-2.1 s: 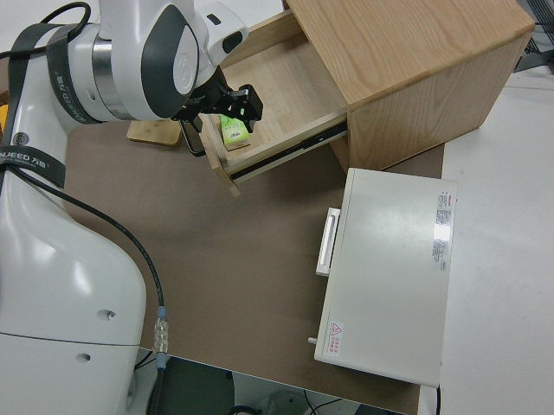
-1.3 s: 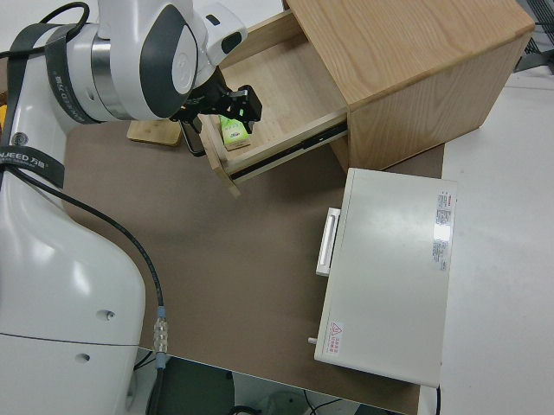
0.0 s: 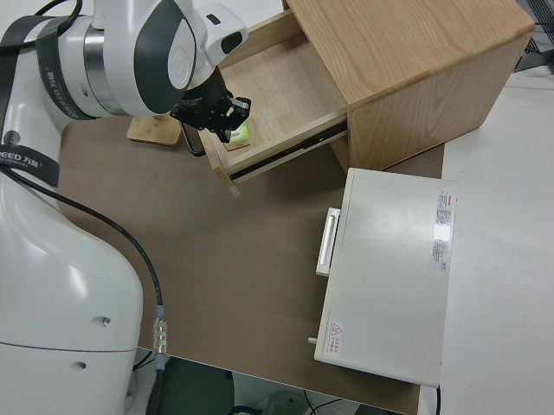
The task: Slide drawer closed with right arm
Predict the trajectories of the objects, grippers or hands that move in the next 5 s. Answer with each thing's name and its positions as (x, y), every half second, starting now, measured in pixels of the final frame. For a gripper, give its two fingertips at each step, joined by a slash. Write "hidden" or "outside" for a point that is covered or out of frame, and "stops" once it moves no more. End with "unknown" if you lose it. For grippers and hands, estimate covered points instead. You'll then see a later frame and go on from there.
wooden drawer with black handle: (260, 100) (260, 100) (260, 100) (260, 100) (260, 100) (260, 100) (261, 100) (262, 99) (276, 93) (307, 78) (328, 68)
small green box: (235, 129) (235, 129) (235, 129) (235, 129) (235, 129) (235, 129) (236, 128) (237, 127) (250, 121) (282, 106) (303, 96)
black robot gripper: (227, 141)/(220, 138) (210, 140)/(206, 138) (175, 147)/(172, 145) (142, 153)/(139, 152) (147, 156)/(144, 156) (152, 158)/(149, 160) (167, 152)/(163, 155) (181, 146)/(177, 149) (203, 139)/(198, 141) (235, 128)/(230, 132) (259, 123)/(253, 126)

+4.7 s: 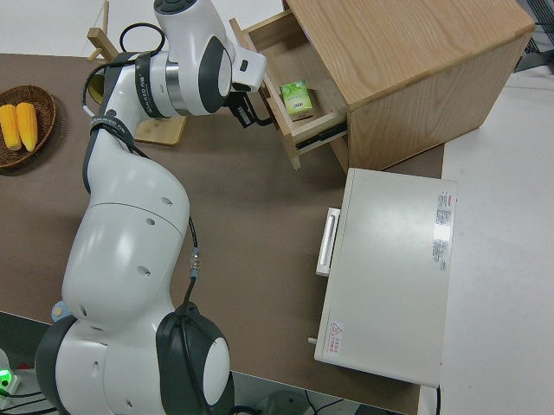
wooden drawer with black handle: (321, 72) (334, 66) (348, 59) (360, 54) (370, 49) stops
small green box: (296, 99) (309, 94) (322, 88) (332, 83) hidden hidden hidden hidden hidden hidden hidden
black robot gripper: (250, 124)/(245, 127) (266, 122)/(261, 125) (282, 121)/(277, 123) (296, 119)/(291, 122) (305, 119)/(301, 121) (291, 119)/(287, 120) (260, 118)/(256, 119) (232, 120)/(228, 121) (215, 133)/(211, 132) (205, 144)/(195, 142) (225, 148)/(189, 149)

